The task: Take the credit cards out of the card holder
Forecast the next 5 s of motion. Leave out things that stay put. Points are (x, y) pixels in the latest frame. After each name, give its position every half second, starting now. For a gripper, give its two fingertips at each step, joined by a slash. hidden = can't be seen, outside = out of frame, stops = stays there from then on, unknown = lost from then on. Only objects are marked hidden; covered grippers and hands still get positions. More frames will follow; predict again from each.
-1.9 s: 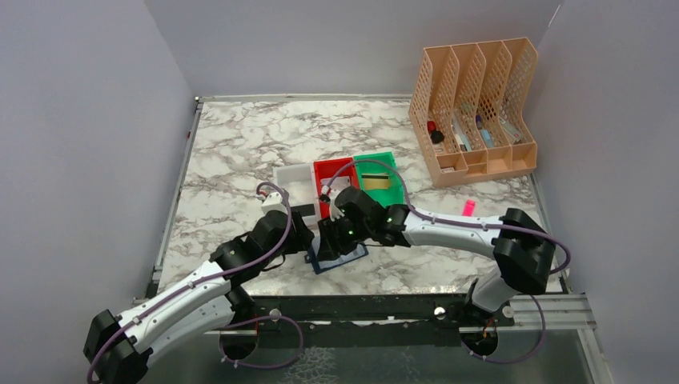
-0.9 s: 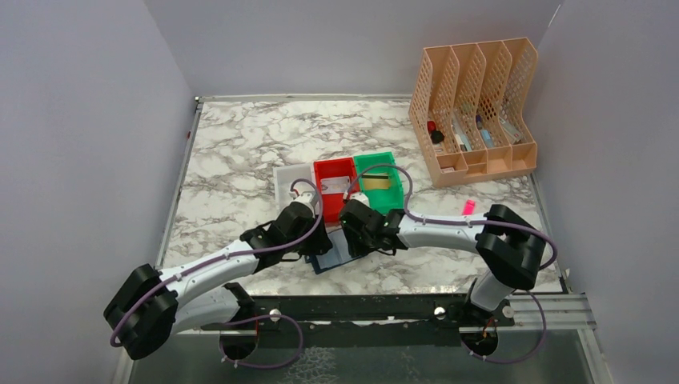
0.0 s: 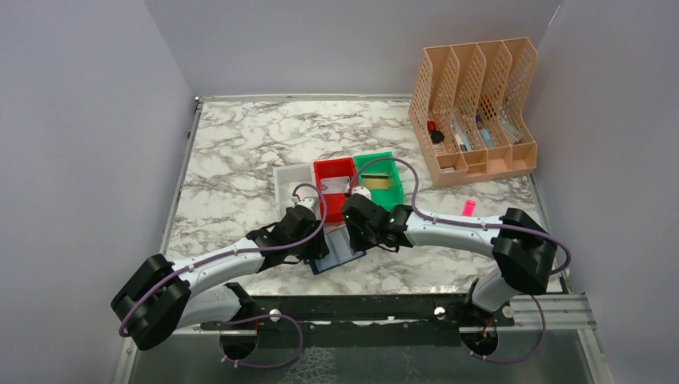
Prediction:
robot's left gripper: (319, 250)/(328, 251) (319, 250)/(328, 250) (319, 250)/(328, 250) (319, 250)/(328, 250) (317, 250)/(326, 250) (317, 250)/(326, 250) (317, 250)/(326, 250) (322, 233)/(337, 233) (325, 245)/(336, 243) (317, 249)/(325, 247) (316, 250)/(322, 248)
robot's right gripper: (352, 245)/(358, 242) (354, 249)/(357, 248) (354, 247)/(354, 247) (348, 248)/(355, 245) (341, 247)/(354, 242) (350, 242)/(351, 241) (348, 244)/(350, 243) (344, 244)/(349, 242) (346, 241)/(352, 239) (341, 246)/(345, 245) (335, 253)/(337, 252)

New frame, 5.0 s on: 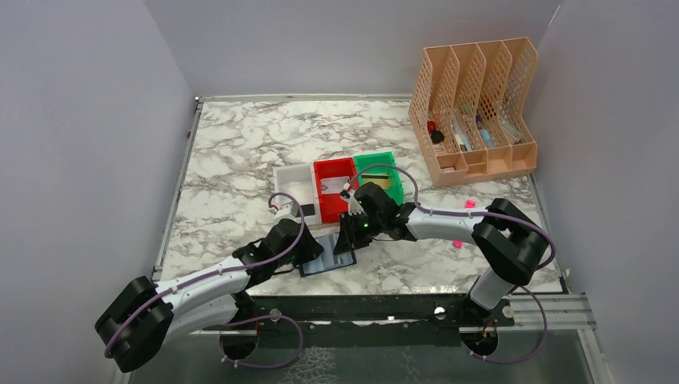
dark blue card holder: (326, 254) (323, 255) (320, 256) (317, 258) (318, 258) (319, 258) (319, 258) (320, 258) (325, 259) (335, 259) (340, 256)
silver credit card: hidden hidden hidden (331, 256) (331, 256) (332, 256) (332, 256) (332, 256) (337, 256) (346, 257) (351, 254)
robot's left gripper: (316, 250)/(322, 248) (311, 249)/(317, 248) (298, 247)/(304, 245) (282, 235)/(289, 231) (283, 245)/(294, 240) (298, 248)/(307, 246) (298, 250)/(306, 248) (298, 251)/(305, 249) (297, 251)/(305, 249) (318, 242)/(328, 241) (327, 249)/(336, 249)
robot's right gripper: (334, 253)/(337, 252) (327, 253)/(329, 253) (319, 253)/(322, 253) (301, 261)/(305, 260) (313, 251)/(319, 249) (314, 259)/(320, 257) (313, 261)/(318, 260) (314, 261)/(314, 260) (322, 263)/(323, 263) (336, 262)/(337, 262) (339, 258)/(339, 258)

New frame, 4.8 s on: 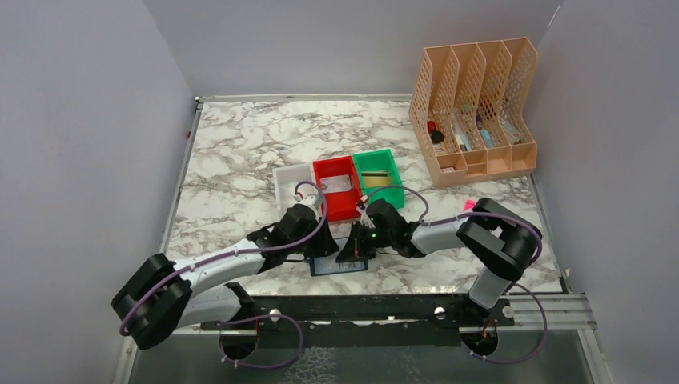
silver credit card: (350, 255) (352, 253) (352, 252) (352, 252) (353, 252) (354, 250) (357, 240) (362, 220) (356, 194) (336, 186) hidden
robot's left gripper: (329, 247)/(338, 247) (326, 248)/(334, 247) (323, 247)/(330, 246) (324, 247)/(329, 247) (327, 247)/(329, 247) (325, 248)/(326, 248) (317, 246)/(326, 246) (309, 234)/(328, 233) (280, 228)/(310, 224) (271, 225)/(300, 219) (268, 229)/(297, 221)
robot's right gripper: (338, 258)/(338, 258) (341, 257)/(341, 257) (346, 254)/(347, 254) (344, 256)/(345, 257) (341, 256)/(342, 256) (346, 253)/(347, 253) (355, 243)/(355, 243) (366, 228)/(366, 228) (363, 200)/(363, 200) (343, 182)/(343, 182) (339, 178)/(339, 178)

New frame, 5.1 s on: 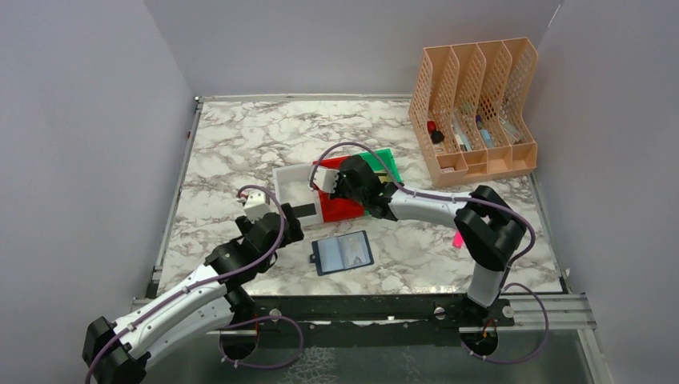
robot's left gripper: (268, 229)/(297, 221) (268, 230)/(297, 222) (268, 231)/(296, 222) (268, 231)/(297, 223) (273, 232)/(301, 225) (295, 225)/(320, 223) (326, 228)/(342, 230) (339, 243)/(351, 245) (341, 248)/(351, 249) (339, 248)/(348, 249) (340, 249)/(340, 249)
robot's right gripper: (341, 179)/(341, 178) (339, 176)/(339, 176) (338, 181)/(339, 178) (337, 189)/(338, 183) (347, 183)/(356, 173) (366, 231)/(382, 228) (363, 253)/(373, 253) (358, 254)/(364, 254) stops

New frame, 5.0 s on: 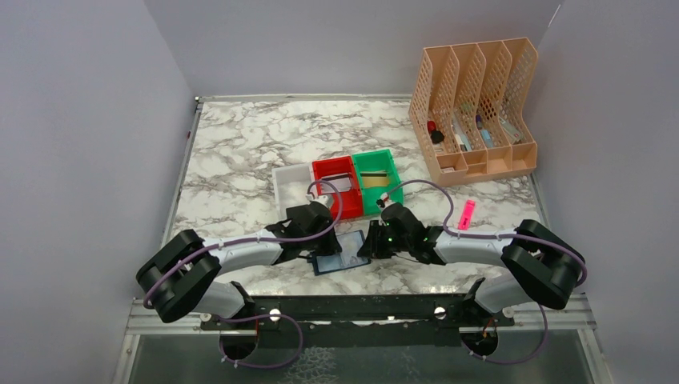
dark blue card holder: (341, 252) (338, 254) (338, 254) (338, 254) (336, 254) (333, 254) (332, 254) (328, 252) stops
robot's left gripper: (340, 249)/(341, 249) (338, 249)/(338, 249) (336, 250)/(336, 250) (335, 249)/(343, 248) (333, 249)/(335, 249) (328, 250)/(329, 250) stops
robot's right gripper: (358, 254)/(361, 254) (357, 252)/(359, 251) (353, 254)/(357, 254) (350, 256)/(354, 256) (349, 256)/(353, 256) (350, 253)/(355, 253) (342, 261)/(345, 261) stops

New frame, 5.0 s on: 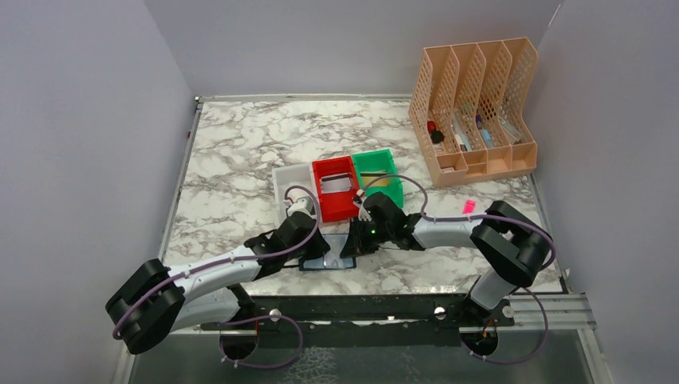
robot's left gripper: (327, 247)/(329, 247) (328, 246)/(330, 246) (324, 251)/(331, 249) (324, 251)/(328, 250) (325, 252)/(326, 252) (325, 252)/(325, 252) (323, 251)/(323, 251) (318, 251)/(318, 251) (314, 253)/(314, 253) stops

